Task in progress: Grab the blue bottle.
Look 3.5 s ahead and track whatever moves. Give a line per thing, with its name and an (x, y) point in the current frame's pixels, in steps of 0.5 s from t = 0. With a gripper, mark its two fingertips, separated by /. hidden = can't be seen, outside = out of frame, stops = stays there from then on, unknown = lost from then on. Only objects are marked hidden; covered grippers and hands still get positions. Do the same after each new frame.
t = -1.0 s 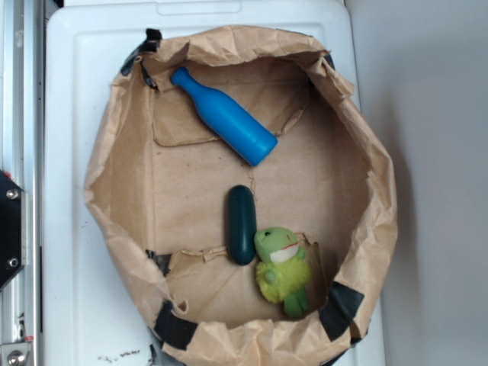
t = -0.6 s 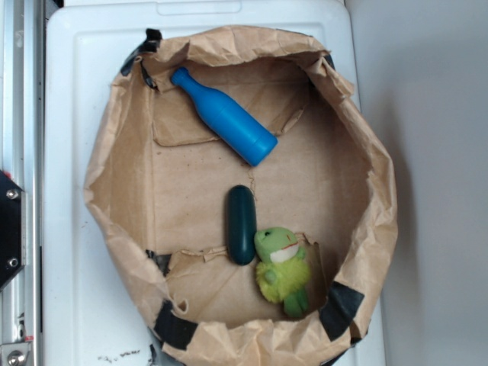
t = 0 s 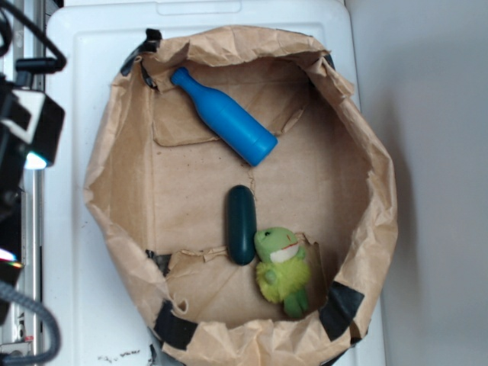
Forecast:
blue plastic bottle: (227, 120) (227, 120) (227, 120) (227, 120) (227, 120) (216, 128) (210, 133) (206, 157)
black robot gripper: (36, 162)/(8, 257) (61, 157)/(28, 242) (171, 156)/(152, 238) (212, 132)/(187, 201) (253, 108)/(221, 163) (253, 120)/(224, 171) (267, 124)/(247, 163) (261, 141)/(241, 186)

